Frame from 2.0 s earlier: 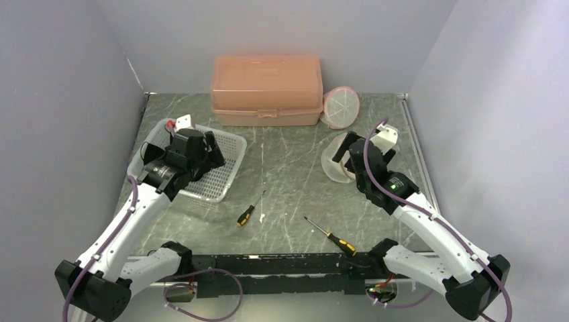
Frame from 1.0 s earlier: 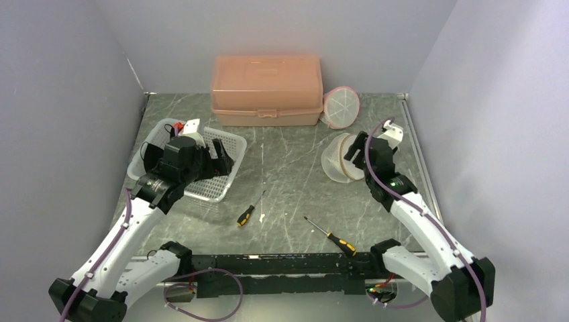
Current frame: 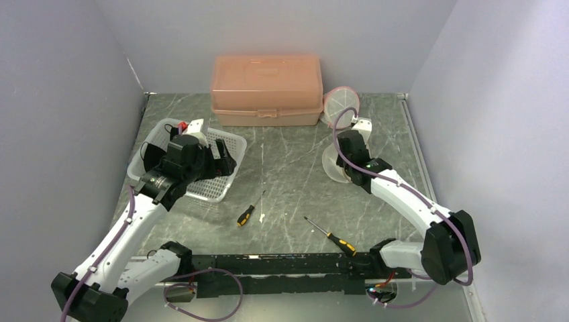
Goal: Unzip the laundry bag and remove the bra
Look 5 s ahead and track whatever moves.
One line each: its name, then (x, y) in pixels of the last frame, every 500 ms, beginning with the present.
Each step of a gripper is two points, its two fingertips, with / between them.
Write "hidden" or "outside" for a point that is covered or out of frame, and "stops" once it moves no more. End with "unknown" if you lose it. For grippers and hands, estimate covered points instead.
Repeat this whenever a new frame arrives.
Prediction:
white mesh laundry bag with beige trim: (344, 157) (322, 167) (306, 172) (306, 170) (306, 170) (306, 170) (297, 169) stops
robot's left gripper: (211, 165)/(235, 163) (211, 166)/(235, 163) (212, 166)/(236, 163) (234, 165)/(253, 164) (286, 174)/(306, 174) (294, 169)/(300, 169) (284, 166)/(284, 166) (279, 165)/(279, 165) (279, 171)/(279, 171) (280, 171)/(280, 171) (268, 178)/(280, 171)
robot's right gripper: (345, 155)/(345, 155) (328, 153)/(329, 153) (301, 161)/(304, 161) (307, 156)/(330, 159) (340, 171)/(358, 179) (341, 170)/(359, 178) (331, 166)/(346, 171) (317, 173)/(325, 179) (313, 174)/(318, 181) (307, 173)/(310, 179) (309, 172)/(309, 173)

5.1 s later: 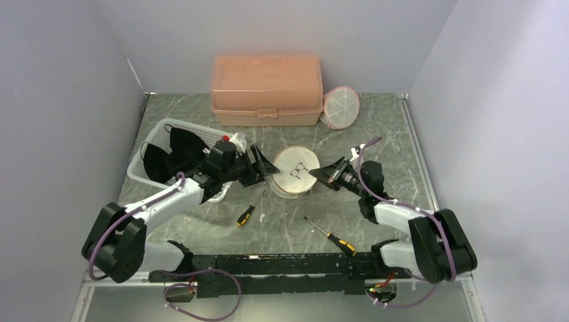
robot's left gripper: (264, 178)/(278, 171) (270, 191)/(284, 185) (284, 197)/(296, 191) (293, 195)/(299, 193) (294, 186)/(294, 186) (281, 173)/(281, 173) (286, 176)/(286, 176) (286, 176)/(286, 176) (286, 176)/(286, 176) (286, 177)/(286, 177) (289, 168)/(289, 168)
robot's right gripper: (310, 172)/(310, 172) (311, 177)/(312, 178) (314, 181)/(314, 181) (316, 182)/(316, 183) (315, 179)/(330, 186) (309, 191)/(322, 189) (299, 191)/(307, 189) (299, 190)/(303, 189) (301, 190)/(301, 189) (310, 190)/(310, 190) (313, 189)/(313, 189)

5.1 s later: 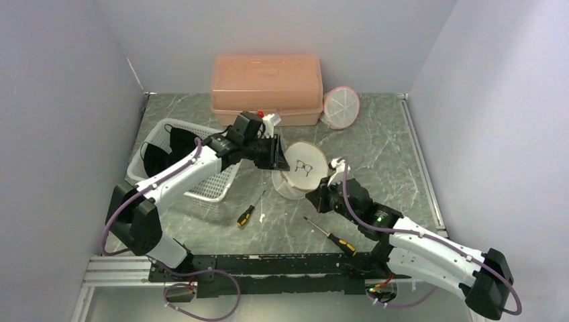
white mesh laundry bag with beige trim: (300, 170) (298, 174) (298, 173) (298, 173) (298, 173) (298, 172) (298, 170) (295, 167) (298, 162) (296, 181) (295, 182)
robot's left gripper: (284, 168)/(289, 168) (259, 188)/(277, 183) (273, 185)/(288, 176) (288, 184)/(297, 178) (294, 181)/(294, 180) (293, 179)/(294, 179) (289, 177)/(289, 177) (289, 168)/(289, 168) (281, 156)/(284, 156) (260, 177)/(277, 169) (282, 194)/(292, 185)
robot's right gripper: (308, 194)/(308, 194) (302, 194)/(303, 194) (303, 194)/(303, 194) (303, 194)/(303, 194) (303, 195)/(303, 195) (308, 193)/(309, 193) (316, 186)/(317, 186) (317, 183)/(317, 183) (304, 182)/(304, 181) (306, 193)/(306, 193) (304, 193)/(305, 192)

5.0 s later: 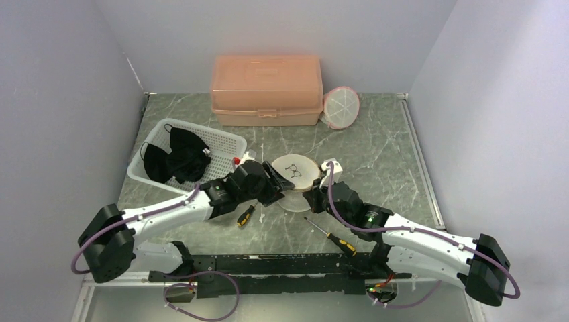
white mesh laundry bag with beige trim: (295, 182) (296, 181) (296, 180) (296, 176) (294, 163) (295, 170) (296, 175) stops
robot's left gripper: (283, 194)/(293, 185) (291, 186)/(294, 182) (291, 179)/(291, 179) (286, 177)/(286, 177) (295, 150)/(295, 150) (280, 176)/(286, 177) (266, 167)/(282, 163) (286, 197)/(295, 188) (291, 191)/(296, 184) (290, 181)/(290, 181) (283, 178)/(283, 178)
robot's right gripper: (304, 193)/(305, 192) (305, 193)/(306, 193) (308, 195)/(308, 195) (314, 190)/(314, 190) (309, 179)/(310, 178) (299, 189)/(300, 188) (302, 194)/(303, 193) (301, 194)/(302, 193) (301, 193)/(302, 193) (303, 192)/(304, 192) (313, 183)/(314, 183)

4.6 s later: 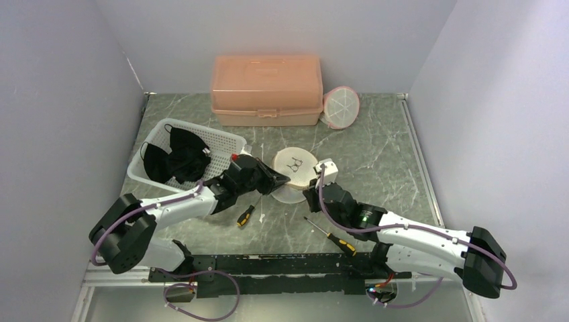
robot's left gripper: (288, 178)/(288, 178) (283, 178)/(283, 178) (283, 149)/(292, 148) (254, 181)/(271, 175) (272, 188)/(283, 176) (286, 190)/(298, 177) (288, 192)/(299, 178) (283, 194)/(293, 181) (289, 193)/(298, 183) (292, 183)/(292, 183) (285, 182)/(285, 182)
robot's right gripper: (305, 190)/(306, 190) (313, 183)/(313, 182) (305, 185)/(306, 185) (299, 190)/(300, 189) (298, 192)/(299, 192) (298, 191)/(299, 191) (299, 189)/(299, 189) (299, 188)/(300, 188) (299, 189)/(300, 189) (304, 190)/(305, 190) (316, 182)/(316, 182)

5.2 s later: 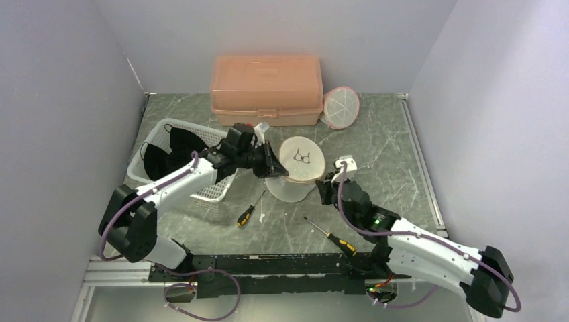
white mesh laundry bag with beige trim: (295, 169) (295, 174) (296, 175) (297, 175) (298, 175) (298, 175) (297, 170) (294, 171) (290, 173) (287, 176) (287, 178)
robot's left gripper: (287, 174)/(287, 174) (271, 165)/(284, 166) (254, 175)/(273, 166) (285, 188)/(300, 176) (294, 189)/(301, 183) (299, 183)/(299, 183) (291, 177)/(291, 177) (288, 171)/(288, 171) (284, 171)/(284, 171) (282, 181)/(282, 181) (265, 180)/(278, 180)
robot's right gripper: (318, 181)/(318, 180) (306, 190)/(307, 190) (306, 193)/(306, 193) (306, 195)/(306, 195) (306, 195)/(307, 195) (310, 193)/(311, 193) (314, 184)/(315, 184) (312, 179)/(313, 179) (308, 180)/(309, 180) (299, 182)/(316, 178) (308, 176)/(324, 175)

